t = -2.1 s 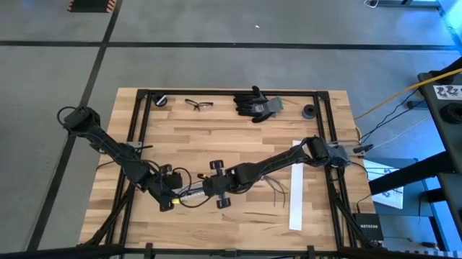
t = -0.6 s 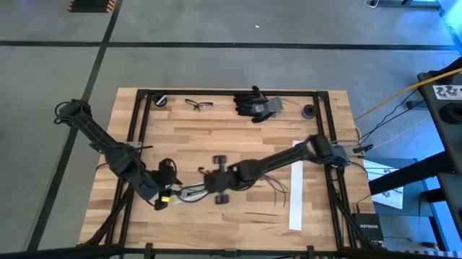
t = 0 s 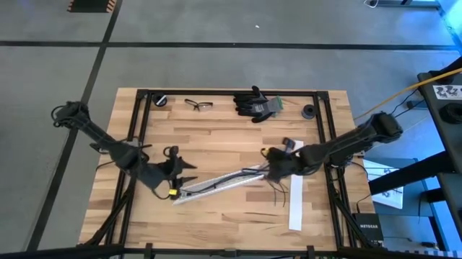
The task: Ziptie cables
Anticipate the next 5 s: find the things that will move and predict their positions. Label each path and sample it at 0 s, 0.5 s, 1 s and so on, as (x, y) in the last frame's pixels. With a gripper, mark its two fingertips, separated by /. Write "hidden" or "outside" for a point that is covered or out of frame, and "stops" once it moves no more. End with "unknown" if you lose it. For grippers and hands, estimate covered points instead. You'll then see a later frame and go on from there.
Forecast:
white slotted cable duct: (218, 185) (218, 185) (214, 186) (206, 189) stops
bundle of cables: (235, 181) (235, 181) (232, 183) (226, 186) stops
robot's left gripper: (197, 168)/(197, 175) (213, 131)/(216, 145) (229, 161)/(229, 173) (227, 171)/(227, 184) (225, 178)/(224, 191) (223, 180)/(222, 192) (222, 180)/(221, 192) (222, 180)/(222, 192) (224, 179)/(223, 192) stops
robot's right gripper: (268, 157)/(268, 157) (266, 165)/(266, 165) (250, 175)/(250, 175) (275, 163)/(275, 163) (298, 151)/(307, 147) (289, 152)/(302, 149) (287, 152)/(299, 149) (285, 152)/(293, 149) (274, 154)/(280, 149) (272, 156)/(280, 149) (274, 159)/(282, 151)

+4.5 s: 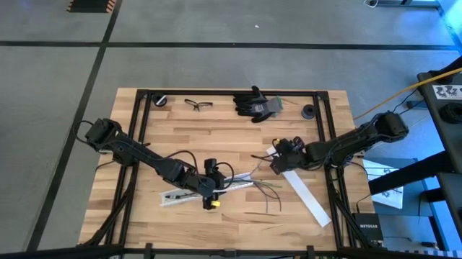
robot's left gripper: (226, 178)/(226, 191) (225, 179)/(225, 191) (225, 179)/(225, 191) (225, 178)/(225, 191) (224, 176)/(225, 189) (225, 176)/(225, 189) (225, 176)/(225, 189) (230, 177)/(231, 190) (238, 174)/(239, 188) (241, 178)/(241, 192) (233, 183)/(232, 192)

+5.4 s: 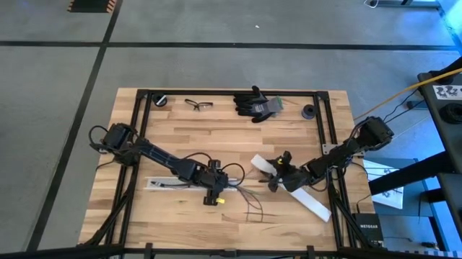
white slotted cable duct: (191, 184) (192, 186) (193, 189) (193, 189) (193, 189) (193, 189) (192, 189) (191, 191) stops
flat white duct cover: (290, 188) (289, 187) (287, 186) (285, 191) (282, 196) (277, 194) (273, 192) (271, 192) stops
robot's left gripper: (221, 182)/(219, 191) (224, 184)/(222, 196) (235, 185)/(234, 198) (238, 186)/(237, 196) (238, 186)/(237, 196) (238, 186)/(237, 196) (237, 186)/(237, 197) (237, 186)/(236, 197) (238, 187)/(237, 198) (234, 181)/(232, 194) (225, 179)/(224, 192)
robot's right gripper: (262, 171)/(266, 163) (256, 176)/(259, 167) (256, 176)/(259, 166) (254, 186)/(255, 176) (250, 198)/(249, 188) (247, 195)/(247, 185) (243, 196)/(242, 186) (240, 199)/(239, 188) (237, 198)/(236, 187) stops

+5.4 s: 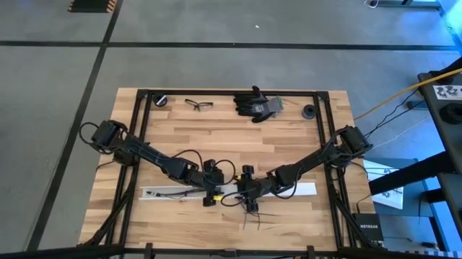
robot's right gripper: (235, 197)/(234, 186) (235, 197)/(234, 184) (235, 198)/(234, 182) (235, 199)/(235, 183) (233, 199)/(232, 183) (234, 193)/(234, 187) (227, 191)/(227, 190) (219, 192)/(219, 192) (219, 191)/(219, 191) (217, 191)/(217, 191) (213, 189)/(213, 188)

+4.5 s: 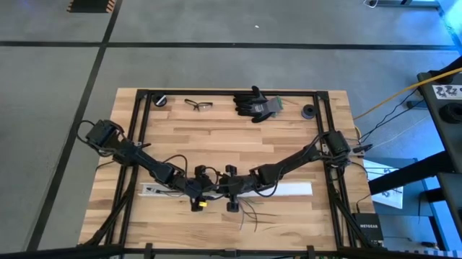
flat white duct cover: (265, 190) (268, 191) (268, 193) (268, 193) (268, 193) (266, 192) (264, 190) (265, 186) (264, 185) (262, 184) (261, 181)
robot's right gripper: (217, 191)/(217, 191) (213, 189)/(213, 188) (224, 183)/(224, 183) (229, 186)/(229, 185) (229, 190)/(229, 189) (227, 194)/(227, 194) (218, 192)/(218, 192) (216, 187)/(216, 187) (212, 186)/(212, 186) (215, 183)/(215, 182) (222, 182)/(222, 182)

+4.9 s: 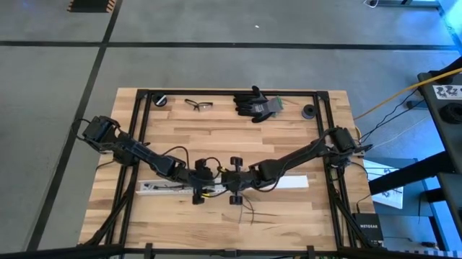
robot's right gripper: (223, 181)/(223, 181) (220, 180)/(220, 180) (222, 180)/(222, 180) (222, 180)/(222, 180) (225, 185)/(225, 185) (225, 185)/(225, 184) (219, 191)/(219, 190) stops

